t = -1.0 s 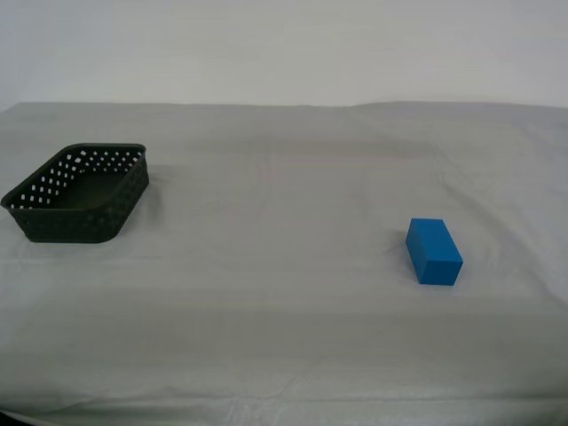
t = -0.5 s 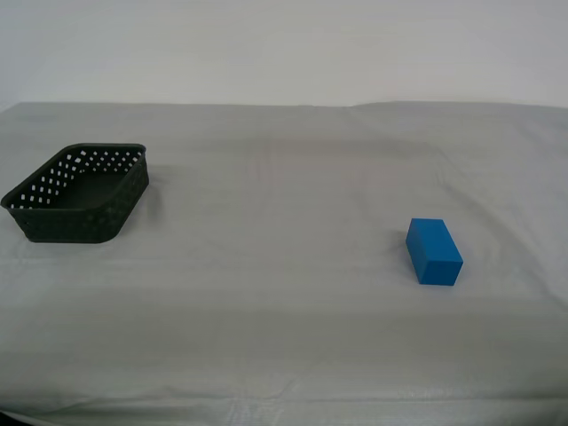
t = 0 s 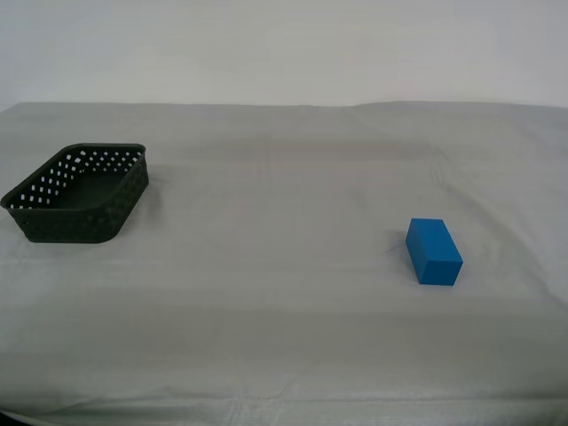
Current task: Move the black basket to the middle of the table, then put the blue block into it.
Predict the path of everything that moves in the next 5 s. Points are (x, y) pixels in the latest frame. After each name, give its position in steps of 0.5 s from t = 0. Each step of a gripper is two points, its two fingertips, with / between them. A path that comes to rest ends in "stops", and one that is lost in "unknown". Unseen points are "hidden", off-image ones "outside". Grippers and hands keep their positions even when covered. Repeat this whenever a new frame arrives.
black perforated basket: (78, 193) (78, 193) (81, 186) (87, 170) (94, 153) (130, 145) (217, 150) (287, 159) (284, 179) stops
left gripper: outside outside (12, 147)/(44, 146) (30, 147)/(51, 146) (48, 147)/(59, 146) (90, 147)/(96, 145) (178, 146)/(183, 145) (246, 147)/(260, 146) (246, 125)/(286, 118) (254, 63)/(296, 55) (247, 41)/(289, 34)
right gripper: outside outside outside outside outside outside outside outside outside (516, 84)/(526, 90) (476, 181)/(506, 191)

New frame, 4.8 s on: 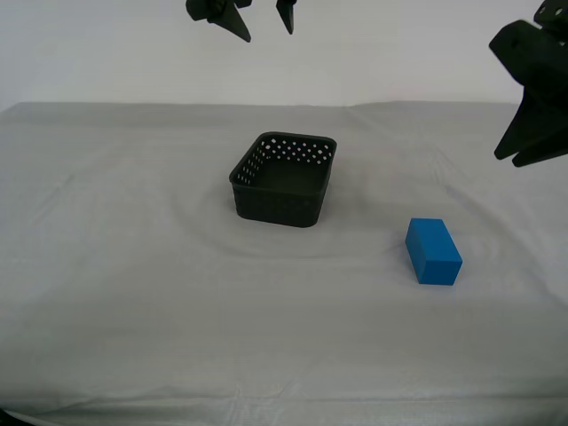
blue block: (433, 251) (433, 251) (433, 251) (417, 222) (344, 164) (291, 135) (280, 160) (274, 176) stops
left gripper: (249, 42)/(291, 34) (244, 40)/(285, 35) (238, 39)/(278, 36) (234, 39)/(274, 37) (144, 67)/(184, 67) (79, 118)/(120, 119) (77, 131)/(119, 133) stops
right gripper: (497, 157)/(515, 165) (440, 221)/(493, 235) (397, 246)/(452, 246) (389, 217)/(429, 212) (322, 156)/(355, 155) (271, 127)/(302, 127) (265, 130)/(300, 134) stops

